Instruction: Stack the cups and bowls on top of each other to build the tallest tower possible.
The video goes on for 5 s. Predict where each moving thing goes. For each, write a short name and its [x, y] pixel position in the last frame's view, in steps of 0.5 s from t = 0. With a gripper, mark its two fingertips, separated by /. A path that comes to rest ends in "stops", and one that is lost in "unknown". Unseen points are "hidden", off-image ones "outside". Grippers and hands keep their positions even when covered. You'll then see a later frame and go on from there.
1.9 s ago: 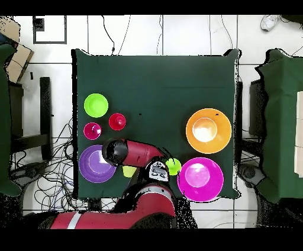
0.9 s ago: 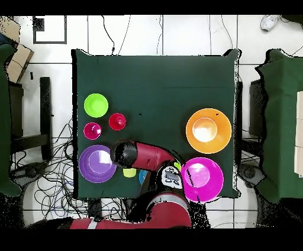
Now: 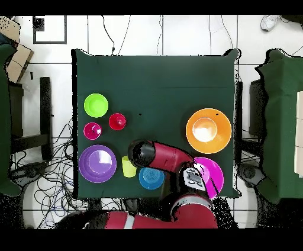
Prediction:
gripper: [149, 148]/[149, 148] [155, 146]/[155, 146] [155, 140]/[155, 140] [157, 133]/[157, 133] [157, 125]/[157, 125] [158, 124]/[158, 124] [159, 121]/[159, 121] [158, 121]/[158, 121] [157, 120]/[157, 120] [157, 120]/[157, 120] [152, 119]/[160, 122]

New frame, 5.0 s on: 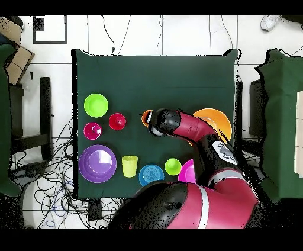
gripper: [152, 119]/[160, 122] [151, 121]/[159, 124] [151, 120]/[159, 124] [151, 120]/[159, 123] [152, 119]/[160, 123] [153, 118]/[161, 121] [153, 117]/[162, 121] [151, 117]/[160, 120] [144, 116]/[153, 120] [135, 113]/[144, 116] [129, 106]/[138, 109]

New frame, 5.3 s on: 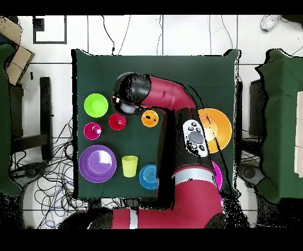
gripper: [124, 102]/[133, 106] [122, 98]/[131, 101] [123, 94]/[132, 98] [120, 92]/[128, 96] [113, 93]/[121, 97] [109, 94]/[118, 98] [108, 94]/[117, 98] [106, 100]/[114, 104] [106, 105]/[114, 109] [103, 112]/[111, 115] [99, 114]/[107, 117]

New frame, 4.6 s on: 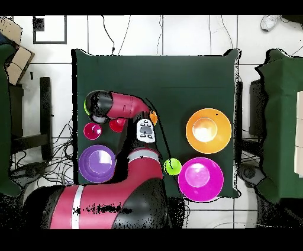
gripper: [103, 112]/[111, 115] [99, 114]/[107, 117] [100, 114]/[108, 117] [99, 113]/[107, 116] [99, 113]/[107, 116] [100, 114]/[107, 117] [103, 111]/[104, 112] [104, 108]/[104, 108] [104, 104]/[104, 104] [107, 103]/[107, 103] [113, 100]/[113, 100]

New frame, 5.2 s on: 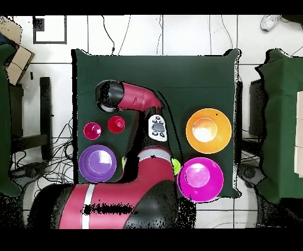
green bowl: hidden [111, 94] [114, 90] [115, 86] [116, 82] [117, 84] [115, 87] [113, 88] [115, 89] [118, 92] [118, 95]
gripper: [115, 100]/[115, 100] [119, 100]/[119, 100] [123, 96]/[123, 96] [124, 91]/[124, 91] [125, 89]/[125, 89] [125, 92]/[125, 92] [122, 96]/[122, 96] [122, 96]/[122, 96] [125, 100]/[125, 100] [126, 101]/[126, 101] [126, 104]/[126, 104]

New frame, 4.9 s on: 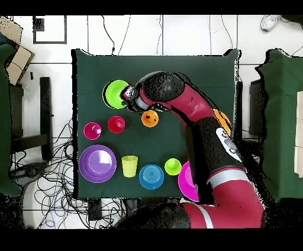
green bowl: [117, 94] [120, 95] [126, 94] [131, 95] [131, 96] [131, 97] [139, 93] [145, 94] [144, 98] [143, 101] [142, 101]
gripper: [126, 102]/[126, 102] [127, 105]/[127, 105] [133, 103]/[133, 103] [138, 104]/[138, 104] [140, 104]/[140, 104] [139, 106]/[139, 106] [144, 103]/[144, 103] [153, 103]/[153, 103] [153, 105]/[153, 105] [152, 109]/[152, 109] [151, 109]/[151, 109]

